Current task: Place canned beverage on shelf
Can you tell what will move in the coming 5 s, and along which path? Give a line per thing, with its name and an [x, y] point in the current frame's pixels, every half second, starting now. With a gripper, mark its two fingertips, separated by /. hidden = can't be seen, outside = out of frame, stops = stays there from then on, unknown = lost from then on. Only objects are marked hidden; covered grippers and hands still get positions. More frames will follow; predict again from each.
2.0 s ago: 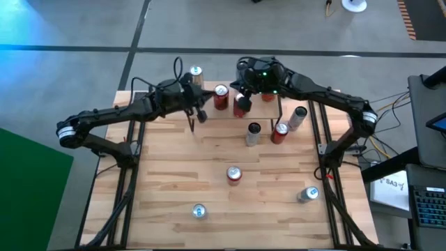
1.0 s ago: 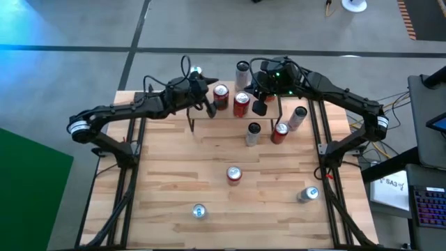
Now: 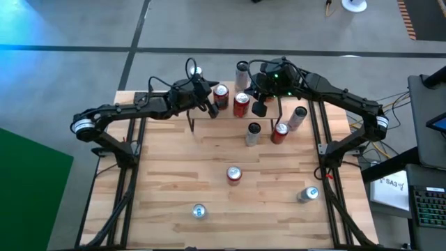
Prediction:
robot's left gripper: [219, 84]/[227, 98] [219, 84]/[226, 97] [217, 83]/[224, 96] [214, 79]/[221, 93] [207, 97]/[211, 113] [198, 100]/[202, 116] [195, 101]/[199, 116] [195, 100]/[199, 116] [200, 100]/[204, 115] [207, 89]/[216, 104] [201, 89]/[212, 103]
robot's right gripper: [244, 92]/[244, 92] [244, 92]/[244, 92] [245, 93]/[245, 93] [247, 91]/[247, 91] [236, 91]/[236, 91] [227, 92]/[227, 92] [222, 91]/[222, 91] [220, 90]/[220, 90] [218, 90]/[218, 90] [228, 85]/[228, 85] [229, 86]/[229, 85]

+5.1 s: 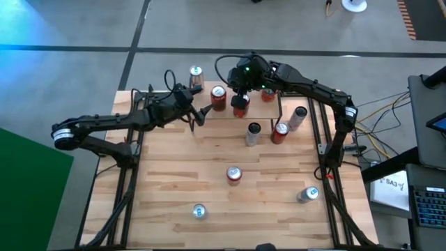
robot's left gripper: [203, 90]/[213, 104] [211, 92]/[220, 107] [213, 91]/[223, 105] [215, 91]/[225, 104] [215, 92]/[224, 103] [214, 94]/[222, 105] [214, 97]/[221, 108] [212, 98]/[221, 111] [205, 95]/[215, 110] [194, 88]/[205, 104] [188, 84]/[199, 99]
robot's right gripper: [228, 86]/[229, 85] [228, 86]/[229, 85] [229, 86]/[229, 86] [229, 86]/[229, 86] [229, 86]/[229, 86] [230, 87]/[230, 87] [230, 87]/[230, 87] [230, 87]/[230, 87] [231, 86]/[231, 86] [244, 86]/[244, 86] [257, 101]/[257, 100]

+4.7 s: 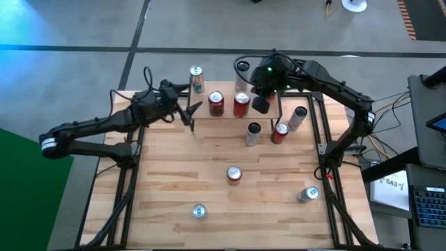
red soda can: [241, 105] [241, 105] [241, 105] [241, 105] [241, 105] [242, 105] [243, 105] [247, 105] [251, 105] stops
robot's right gripper: [251, 91]/[251, 91] [256, 104]/[256, 104] [255, 98]/[255, 97] [242, 92]/[242, 92] [243, 96]/[243, 96] [244, 98]/[244, 98] [247, 98]/[247, 98] [251, 97]/[251, 97] [256, 96]/[256, 96] [254, 94]/[254, 94] [250, 111]/[250, 111]

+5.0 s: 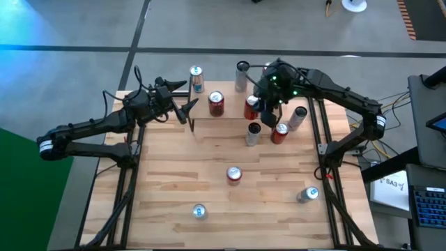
robot's left gripper: [187, 82]/[198, 98] [187, 82]/[198, 98] [187, 82]/[198, 98] [187, 82]/[198, 98] [187, 82]/[198, 98] [187, 82]/[198, 98] [189, 84]/[199, 101] [189, 83]/[199, 100] [191, 86]/[200, 102] [197, 98]/[203, 116] [197, 98]/[203, 117]
robot's right gripper: [250, 111]/[250, 111] [250, 108]/[250, 108] [249, 107]/[249, 107] [249, 91]/[249, 91] [251, 94]/[251, 94] [252, 94]/[252, 94] [253, 94]/[253, 94] [259, 121]/[259, 121] [265, 134]/[265, 133] [257, 131]/[257, 131] [252, 134]/[260, 127]

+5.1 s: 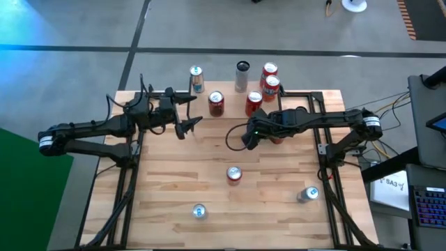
slim silver can with black lid: hidden hidden hidden hidden hidden hidden hidden hidden [238, 117] [238, 91] hidden
robot's right gripper: [249, 134]/[259, 127] [246, 133]/[259, 125] [246, 131]/[259, 124] [248, 130]/[262, 123] [247, 135]/[260, 128] [248, 135]/[257, 130] [246, 139]/[255, 133] [244, 141]/[251, 133] [243, 115]/[250, 105] [242, 85]/[250, 76] [238, 81]/[246, 72]

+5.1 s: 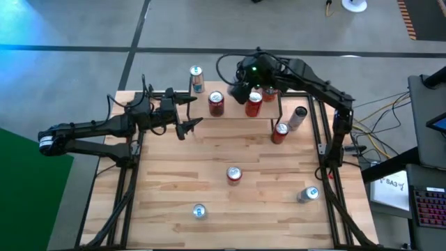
robot's left gripper: [197, 99]/[203, 117] [197, 99]/[203, 117] [197, 99]/[203, 117] [197, 99]/[203, 118] [197, 99]/[203, 118] [197, 99]/[203, 118] [197, 99]/[203, 118] [197, 99]/[203, 118] [197, 100]/[203, 118] [197, 99]/[203, 119] [194, 90]/[203, 110]
robot's right gripper: [237, 82]/[245, 73] [235, 88]/[243, 78] [234, 89]/[241, 80] [235, 90]/[242, 81] [234, 90]/[241, 81] [234, 91]/[241, 82] [234, 93]/[241, 83] [233, 93]/[242, 82] [232, 91]/[241, 79] [230, 80]/[238, 67] [238, 68]/[243, 58]

